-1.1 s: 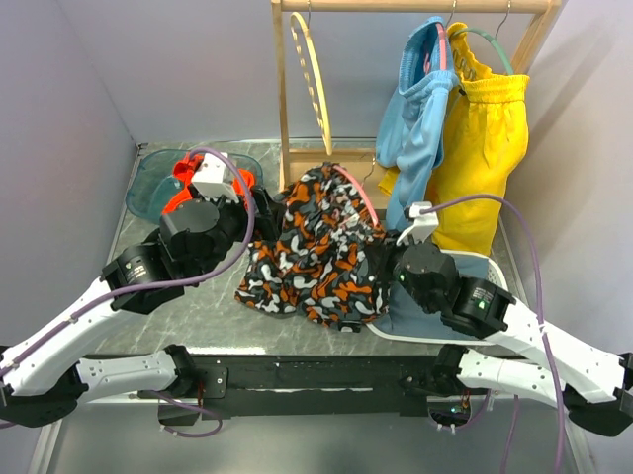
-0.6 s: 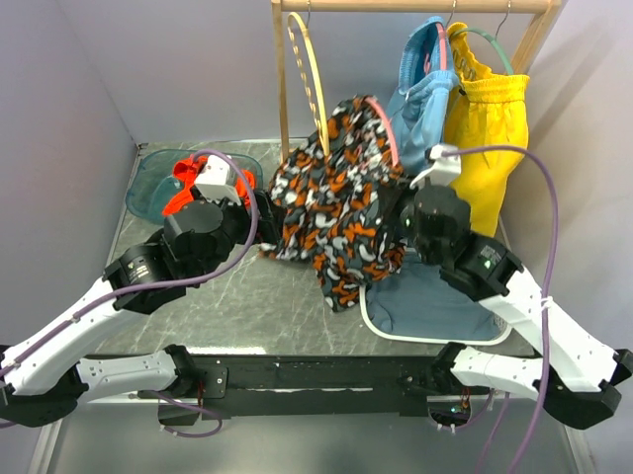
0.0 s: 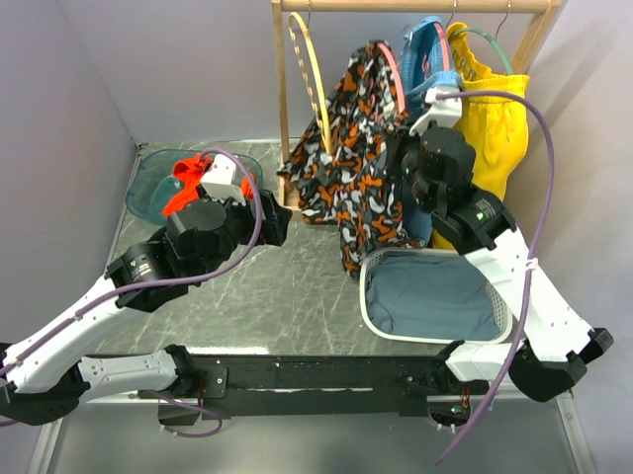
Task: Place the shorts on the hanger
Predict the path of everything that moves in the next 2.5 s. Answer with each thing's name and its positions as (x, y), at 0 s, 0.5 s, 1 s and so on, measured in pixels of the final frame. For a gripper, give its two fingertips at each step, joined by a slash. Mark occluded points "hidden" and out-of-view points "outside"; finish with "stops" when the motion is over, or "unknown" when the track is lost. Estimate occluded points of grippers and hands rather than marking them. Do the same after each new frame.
orange camouflage shorts: (354, 160) (368, 135) (371, 136) (374, 144) stops
pink hanger: (389, 82) (393, 48) (396, 46) (389, 53) stops
robot's left gripper: (250, 206)/(290, 211) (251, 205)/(291, 212) (253, 206)/(293, 213) (260, 216)/(299, 222) (261, 232)/(299, 234) (264, 252)/(301, 253)
robot's right gripper: (390, 139)/(394, 139) (390, 98)/(394, 98) (396, 93)/(400, 93) (379, 96)/(401, 98) (390, 157)/(419, 162) (332, 270)/(358, 266)

